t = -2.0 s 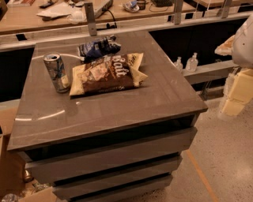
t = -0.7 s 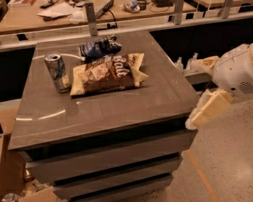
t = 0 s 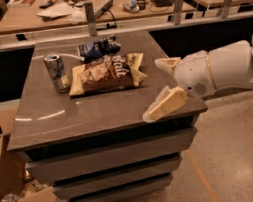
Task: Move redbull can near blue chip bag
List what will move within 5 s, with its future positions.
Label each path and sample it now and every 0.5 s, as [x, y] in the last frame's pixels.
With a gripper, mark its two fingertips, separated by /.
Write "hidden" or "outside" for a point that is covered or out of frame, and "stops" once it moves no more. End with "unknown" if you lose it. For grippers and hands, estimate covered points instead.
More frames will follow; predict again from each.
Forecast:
robot gripper: [146, 118]/[156, 62] [135, 112]/[148, 56] [104, 93]/[124, 36] [87, 86]/[110, 36] [77, 90]/[100, 44] [77, 94]/[100, 51] [71, 99]/[95, 57] [59, 97]/[86, 56] [48, 95]/[76, 56] [44, 83]/[64, 60] [43, 78]/[57, 63]

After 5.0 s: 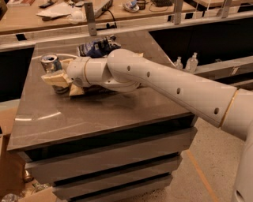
redbull can: [55, 73] [55, 74] [57, 77] [71, 76] [85, 76] [107, 68] [132, 64] [142, 65] [153, 65] [155, 54] [147, 45]
robot gripper: [43, 78]/[57, 63] [42, 79]/[57, 63] [43, 82]/[59, 65] [57, 81]/[72, 65] [71, 81]/[85, 64] [93, 73]/[108, 57] [118, 71]/[134, 55] [128, 70]/[145, 55] [138, 70]/[155, 56] [142, 56]/[157, 46] [135, 45]/[150, 37]

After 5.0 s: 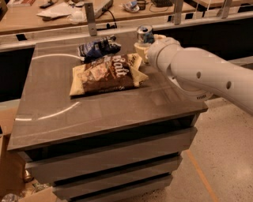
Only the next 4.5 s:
redbull can: [147, 45] [144, 38] [142, 31] [134, 31] [122, 33] [112, 35] [114, 37] [123, 39] [124, 40] [125, 41]
blue chip bag: [98, 49] [98, 49] [98, 49] [98, 49] [98, 49] [93, 51] [92, 49] [97, 47] [96, 50] [96, 53]
robot gripper: [135, 45]/[150, 37] [134, 38]/[148, 30] [132, 32]/[147, 24] [124, 32]/[138, 25] [112, 35]/[125, 28] [101, 38]/[115, 30] [102, 42]/[118, 32] [111, 42]/[127, 33] [112, 44]/[128, 33] [113, 47]/[130, 33]

